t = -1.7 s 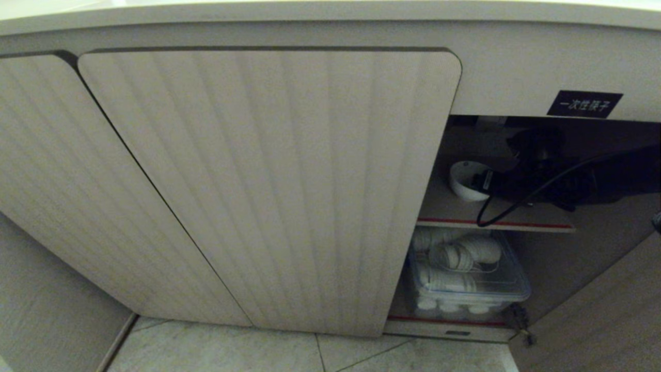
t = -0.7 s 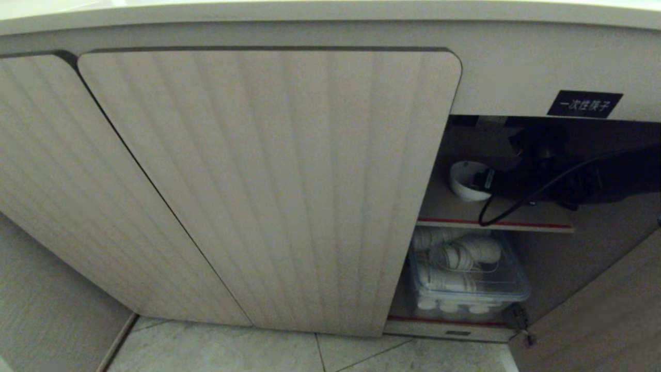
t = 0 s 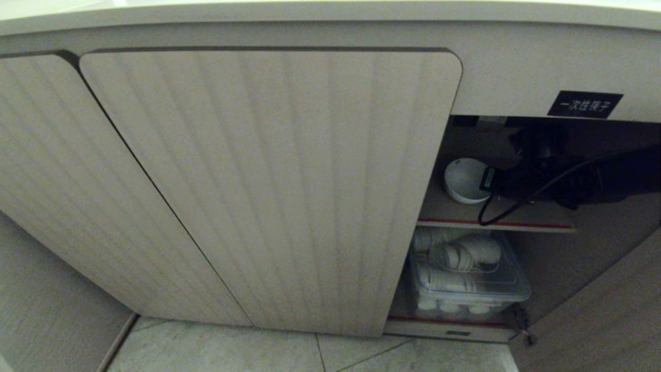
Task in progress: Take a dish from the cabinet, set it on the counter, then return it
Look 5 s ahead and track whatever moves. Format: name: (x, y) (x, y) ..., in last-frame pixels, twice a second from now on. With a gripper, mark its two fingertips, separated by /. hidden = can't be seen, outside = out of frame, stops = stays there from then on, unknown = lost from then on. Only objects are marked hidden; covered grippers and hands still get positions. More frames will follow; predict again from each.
white bowl: (468, 181) (469, 182) (472, 186) (476, 192) (481, 198) (488, 204) (497, 210) (509, 225) (524, 251) (546, 289) (568, 335)
robot's right gripper: (487, 188)/(490, 189) (488, 188)/(491, 189) (491, 192)/(494, 193) (494, 197)/(497, 198) (501, 205)/(503, 206) (508, 211)/(511, 213) (516, 216)/(520, 217) (530, 232)/(533, 233) (546, 249)/(549, 250) (567, 289)/(570, 290) (589, 336)/(593, 336)

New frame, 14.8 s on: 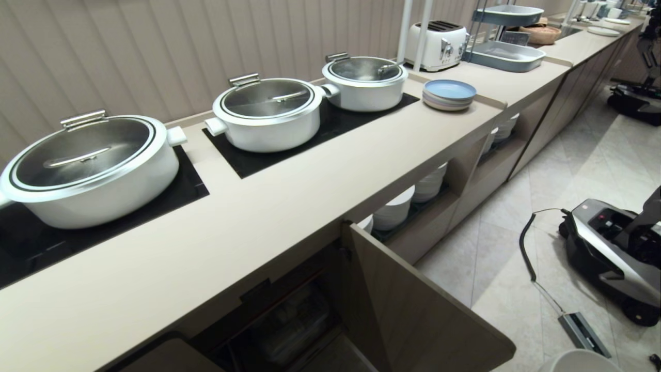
white bowl: (595, 371) (594, 371) (593, 371) (593, 371) (593, 371) (593, 371) (594, 371) (595, 371) (591, 367) (576, 326) (546, 274)
robot's right gripper: outside outside outside outside outside outside outside outside (608, 358)/(611, 358) (590, 323)/(593, 323) (562, 275)/(566, 275)

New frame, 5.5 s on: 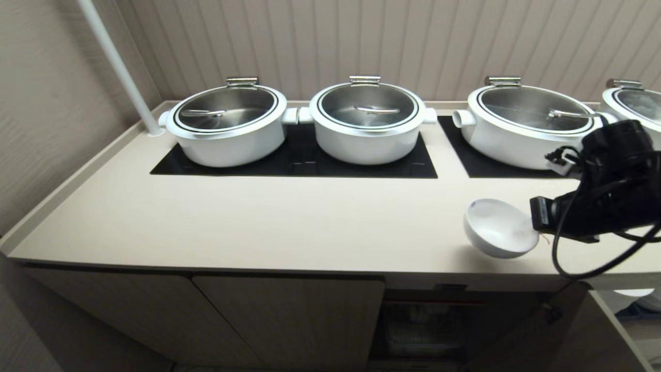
white bowl: (501, 228) (478, 209) (474, 209) (472, 210) stops
robot's right gripper: (517, 231)/(521, 232) (492, 212)/(495, 213) (486, 212)/(489, 212) (487, 214)/(489, 215) (484, 215)/(493, 217) (473, 212)/(502, 218) (471, 206)/(507, 214) (478, 198)/(519, 203) (489, 187)/(535, 189) (510, 182)/(538, 181) (536, 179)/(537, 179)

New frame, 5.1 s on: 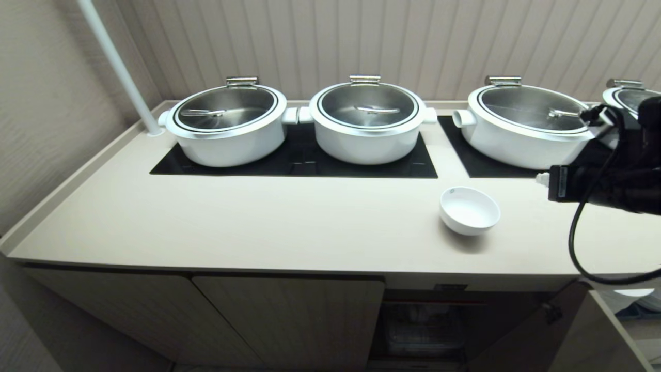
robot's right gripper: (539, 181)/(541, 181) (577, 184)/(579, 184) (630, 243)/(633, 243) outside outside outside stops

